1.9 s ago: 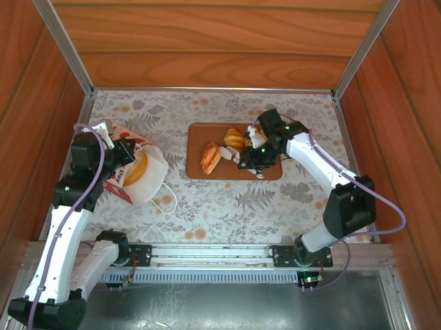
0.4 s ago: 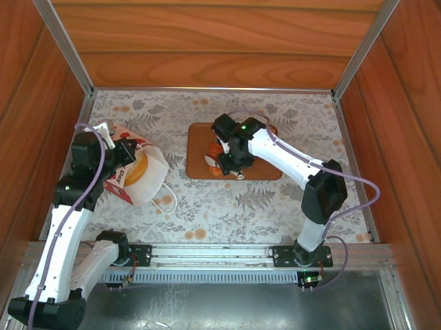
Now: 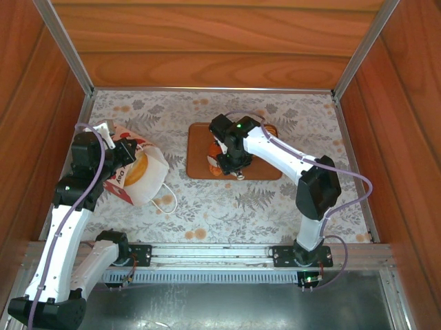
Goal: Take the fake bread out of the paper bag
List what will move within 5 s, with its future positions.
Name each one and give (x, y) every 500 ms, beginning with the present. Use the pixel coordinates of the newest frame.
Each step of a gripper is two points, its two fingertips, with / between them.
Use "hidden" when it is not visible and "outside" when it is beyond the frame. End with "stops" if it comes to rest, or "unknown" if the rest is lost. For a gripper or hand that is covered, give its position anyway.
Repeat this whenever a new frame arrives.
orange triangular pastry: (216, 159) (204, 160) (212, 160) (207, 167) (206, 168) (207, 168) (207, 168) hidden hidden hidden hidden
robot's right gripper: (225, 173)/(237, 168) (227, 173)/(233, 164) (241, 167)/(244, 156) (239, 174)/(240, 163) (235, 171)/(237, 159) (232, 159)/(239, 148) (226, 176)/(231, 169) (191, 204)/(196, 196) (174, 196)/(182, 190) (163, 195)/(175, 193) (153, 190)/(166, 190)

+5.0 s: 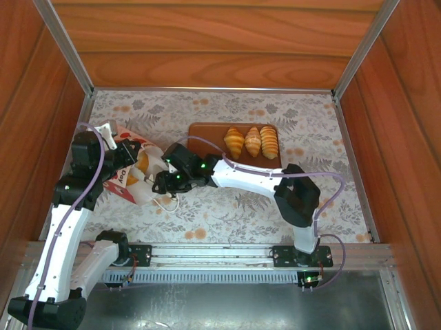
golden oval bread roll: (136, 168) (135, 168) (136, 169) (138, 173) (140, 177) (143, 181) (144, 182) (143, 181) (142, 181) (151, 184) (175, 174)
robot's right gripper: (153, 190)/(166, 190) (147, 189)/(160, 189) (150, 187)/(160, 187) (159, 192)/(167, 192) (164, 198)/(171, 198) (169, 198)/(175, 197) (164, 196)/(174, 194) (160, 195)/(172, 194) (162, 195)/(170, 194) (174, 198)/(181, 197) (201, 195)/(207, 194)

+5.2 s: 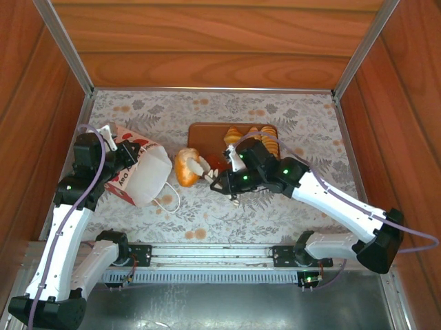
golden oval bread roll: (187, 167) (207, 143) (203, 137) (204, 138) (205, 140) (205, 141) stops
robot's right gripper: (211, 188)/(217, 188) (219, 164)/(224, 166) (209, 154)/(215, 157) (206, 153)/(211, 156) (204, 153)/(210, 158) (207, 156)/(213, 161) (202, 156)/(212, 163) (212, 136)/(223, 139) (212, 148)/(223, 147) (212, 149)/(222, 150) (209, 147)/(218, 149)

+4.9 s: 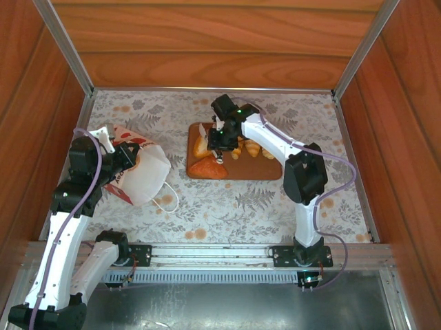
round brown bun: (129, 159) (129, 159) (129, 159) (129, 159) (129, 159) (129, 160) (130, 161) (132, 163) (133, 165) stops
robot's right gripper: (208, 149)/(218, 150) (216, 139)/(226, 140) (216, 158)/(226, 160) (209, 157)/(218, 160) (212, 155)/(221, 158) (219, 161)/(226, 161) (191, 207)/(198, 201) (168, 204)/(175, 195) (161, 197)/(169, 186) (158, 190)/(168, 179) (154, 189)/(164, 179)

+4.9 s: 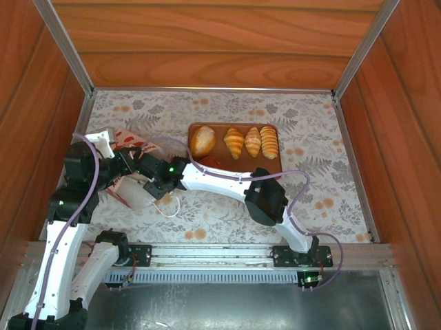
round brown bun: (134, 166) (136, 167) (146, 173) (148, 179) (146, 179) (144, 179) (155, 181) (203, 161) (229, 160) (249, 164) (269, 168)
robot's right gripper: (153, 189)/(163, 178) (158, 189)/(165, 182) (170, 194)/(177, 185) (176, 201)/(185, 190) (168, 198)/(177, 185) (169, 197)/(176, 187) (182, 201)/(189, 190) (218, 196)/(228, 188) (268, 192)/(281, 191) (267, 194)/(280, 195) (267, 189)/(280, 190)

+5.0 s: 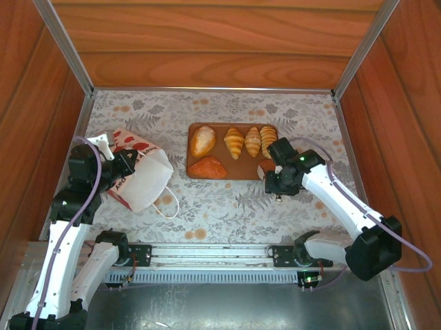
robot's left gripper: (137, 151)/(137, 151) (137, 151)/(137, 151) (138, 151)/(138, 151) (138, 151)/(138, 151) (137, 151)/(137, 151) (136, 151)/(136, 151) (138, 154)/(138, 154) (136, 163)/(136, 163) (136, 163)/(136, 163) stops
robot's right gripper: (267, 189)/(280, 190) (267, 190)/(283, 191) (268, 192)/(280, 193) (269, 189)/(283, 190) (276, 179)/(290, 181) (255, 173)/(264, 174) (207, 205)/(213, 198) (164, 211)/(169, 202) (156, 206)/(162, 196) (151, 203)/(156, 193) (144, 199)/(149, 189)

